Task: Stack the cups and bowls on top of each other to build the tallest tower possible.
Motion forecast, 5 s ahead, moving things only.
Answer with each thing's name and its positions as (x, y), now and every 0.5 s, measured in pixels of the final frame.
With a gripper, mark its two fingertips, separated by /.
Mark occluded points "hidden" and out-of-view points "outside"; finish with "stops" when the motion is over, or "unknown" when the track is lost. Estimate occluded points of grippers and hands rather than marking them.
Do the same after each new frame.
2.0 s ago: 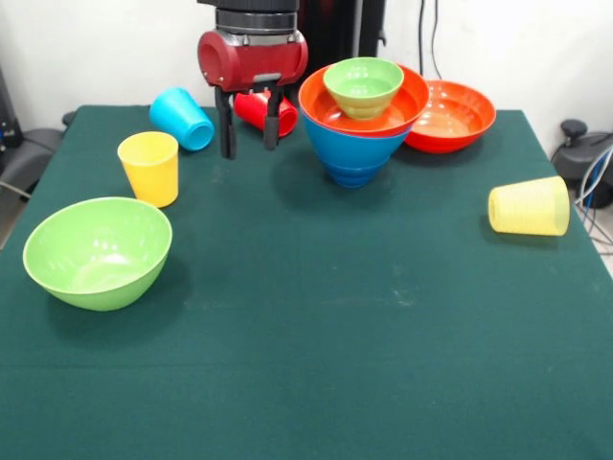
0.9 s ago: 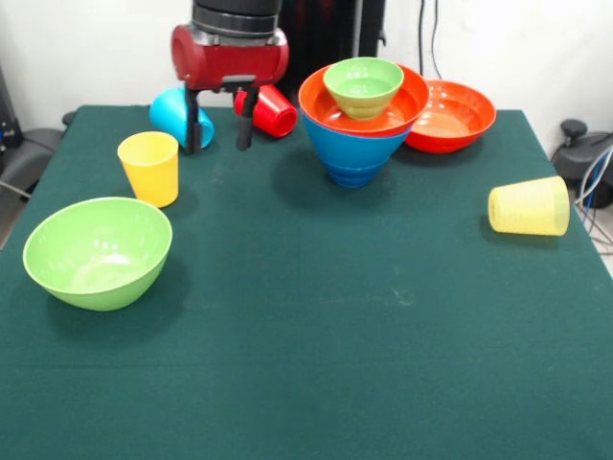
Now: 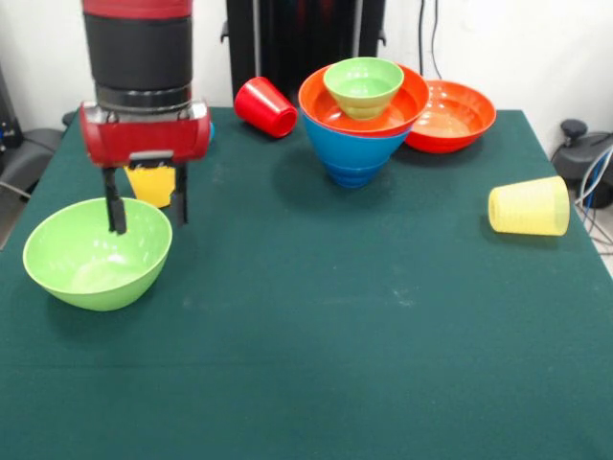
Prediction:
large green bowl: (98, 253) (98, 253) (98, 253) (98, 253) (98, 253) (98, 253) (98, 253) (98, 253) (95, 251) (94, 251) (83, 249)
robot gripper: (119, 232)/(180, 225) (114, 265)/(174, 252) (122, 277)/(181, 264) (122, 277)/(179, 264) (124, 274)/(177, 261) (134, 273)/(185, 259) (137, 270)/(187, 257) (146, 265)/(193, 254) (150, 257)/(176, 252) (150, 255)/(171, 252) (138, 242)/(155, 242)

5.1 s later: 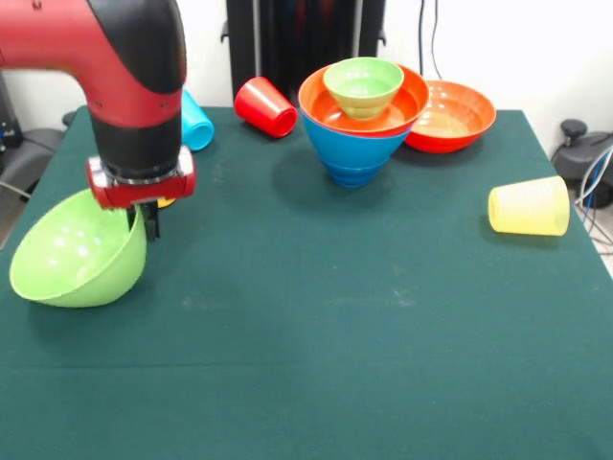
large green bowl: (80, 249) (80, 196) (113, 160) (166, 119) (260, 67) (340, 35) (398, 8) hidden hidden hidden hidden
robot gripper: (136, 240)/(152, 240) (141, 186)/(160, 185) (178, 143)/(199, 145) (231, 100)/(254, 104) (326, 46)/(346, 51) (391, 15)/(413, 22) outside outside outside outside outside

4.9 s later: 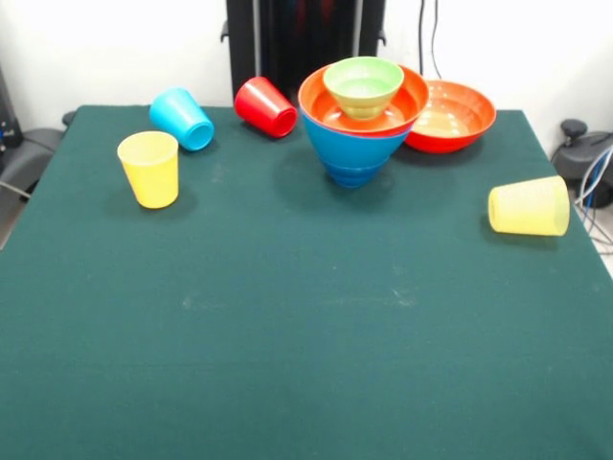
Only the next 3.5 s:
large green bowl: hidden hidden hidden (415, 1) (386, 4) (351, 27) (336, 47) (331, 51)
robot gripper: outside outside outside outside outside (384, 22)/(402, 31) (376, 32)/(395, 41) (370, 38)/(389, 46)

